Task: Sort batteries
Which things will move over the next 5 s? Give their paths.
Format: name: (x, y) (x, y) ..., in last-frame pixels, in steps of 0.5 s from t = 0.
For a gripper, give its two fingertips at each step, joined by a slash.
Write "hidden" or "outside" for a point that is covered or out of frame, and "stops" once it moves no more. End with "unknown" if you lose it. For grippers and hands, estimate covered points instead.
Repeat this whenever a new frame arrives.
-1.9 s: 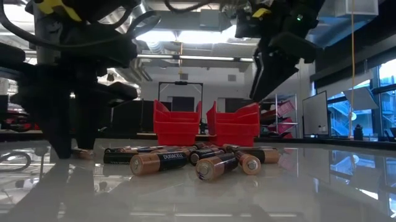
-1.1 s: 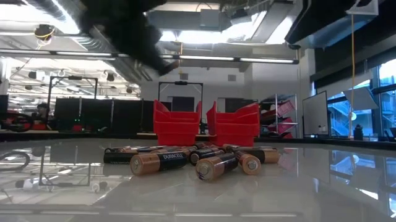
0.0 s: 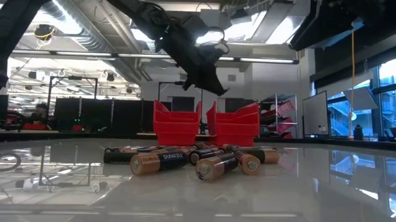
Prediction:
robot's left gripper: (222, 92)/(222, 92) (221, 93)/(226, 88) (163, 68)/(167, 59) (72, 88)/(67, 83) outside outside outside outside outside outside outside
robot's right gripper: (295, 48)/(292, 43) (294, 48)/(292, 43) (293, 47)/(291, 42) (287, 41)/(284, 38) (286, 41)/(284, 37) (285, 39)/(282, 35) (285, 39)/(282, 35) (285, 39)/(282, 35) (285, 39)/(282, 35) (281, 35)/(279, 32) (282, 36)/(279, 32)

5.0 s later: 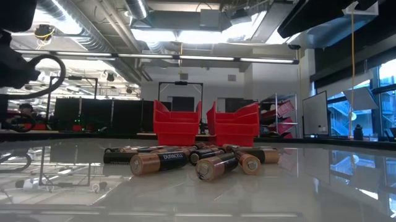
black and copper battery: hidden hidden hidden hidden hidden (204, 61) (217, 75) hidden hidden hidden hidden
robot's left gripper: outside outside outside outside (65, 98)/(64, 98) (197, 51)/(198, 51) (224, 83)/(224, 83) (224, 91)/(229, 87) (179, 74)/(182, 69) (152, 85)/(153, 79) (145, 93)/(146, 90)
robot's right gripper: (282, 36)/(279, 32) (284, 37)/(280, 34) (284, 38)/(280, 34) (284, 38)/(280, 34) (284, 38)/(280, 34) (284, 38)/(280, 34) (286, 40)/(282, 36) (287, 41)/(283, 37) (279, 29)/(275, 29) (231, 71)/(231, 73) (218, 115)/(206, 112)

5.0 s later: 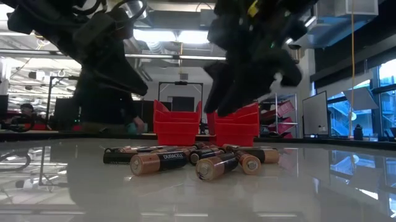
black and copper battery: (197, 147) (197, 147) (197, 147) (195, 143) (190, 114) (179, 76) (181, 79) hidden hidden hidden hidden
robot's left gripper: (145, 93)/(146, 90) (148, 93)/(150, 90) (148, 94)/(150, 91) (147, 94)/(149, 91) (140, 99)/(142, 97) (141, 99)/(142, 96) (144, 95)/(146, 91) (141, 97)/(142, 94) (141, 97)/(142, 95) (134, 92)/(129, 87) (119, 107)/(108, 104)
robot's right gripper: (218, 115)/(206, 112) (210, 128)/(195, 123) (208, 153)/(193, 147) (200, 154)/(198, 153) (197, 110)/(196, 109) (189, 82)/(190, 82) (185, 81)/(186, 81) (198, 81)/(199, 82) (238, 95)/(230, 99) (243, 103)/(233, 103) (228, 87)/(219, 89)

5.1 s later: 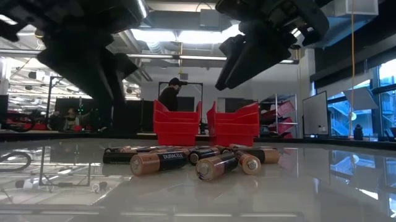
black and copper battery: (118, 152) (118, 152) (117, 151) (107, 151) (89, 150) (75, 149) (62, 148) (51, 148) (64, 139) (121, 96) (171, 68)
robot's left gripper: (123, 109)/(112, 105) (132, 127)/(111, 125) (136, 139)/(112, 139) (130, 151)/(102, 155) (125, 132)/(97, 133) (82, 127)/(96, 125) (55, 144)/(74, 145) (55, 152)/(59, 153) (61, 148)/(61, 148) (120, 100)/(121, 99) (178, 69)/(179, 68)
robot's right gripper: (227, 86)/(218, 88) (224, 84)/(215, 86) (228, 87)/(218, 88) (229, 88)/(220, 89) (229, 88)/(220, 89) (229, 88)/(220, 89) (237, 90)/(226, 92) (237, 90)/(226, 92) (239, 92)/(228, 94) (259, 106)/(247, 105) (279, 82)/(272, 80)

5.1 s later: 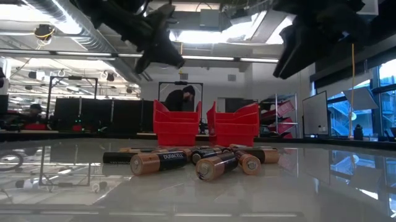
black and copper battery: (180, 64) (187, 67) (187, 69) (205, 82) (220, 91) hidden hidden hidden hidden hidden hidden
robot's left gripper: (183, 64)/(184, 63) (192, 68)/(192, 67) (188, 68)/(189, 68) (206, 81)/(207, 80) (223, 91)/(224, 90) (224, 93)/(226, 90) (223, 80)/(227, 75) (181, 92)/(185, 86) (158, 102)/(163, 95) (139, 134)/(139, 132) (135, 144)/(135, 144)
robot's right gripper: (280, 78)/(275, 76) (294, 80)/(289, 78) (298, 86)/(292, 82) (280, 62)/(278, 59) (272, 75)/(270, 71) (270, 78)/(269, 76) (278, 80)/(276, 82) (289, 71)/(280, 74) (314, 60)/(297, 65) (321, 60)/(304, 66) (319, 66)/(303, 72)

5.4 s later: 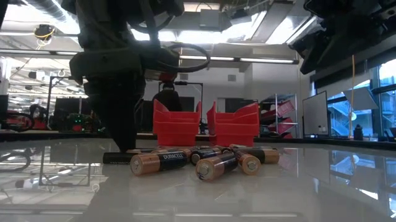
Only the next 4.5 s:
black and copper battery: (137, 151) (170, 117) (203, 82) (225, 78) (229, 88) hidden hidden hidden hidden hidden
robot's left gripper: (129, 156)/(129, 158) (128, 149)/(128, 149) (189, 85)/(189, 85) (228, 75)/(229, 75) (227, 94)/(228, 93) (225, 94)/(231, 91) (213, 73)/(217, 70) (161, 94)/(156, 91) (162, 125)/(145, 128) (167, 126)/(150, 127)
robot's right gripper: (318, 66)/(302, 72) (318, 66)/(302, 72) (319, 67)/(303, 72) (319, 67)/(303, 73) (316, 73)/(301, 76) (309, 68)/(297, 73) (291, 64)/(283, 72) (279, 56)/(269, 66) (279, 48)/(268, 60) (280, 48)/(268, 60)

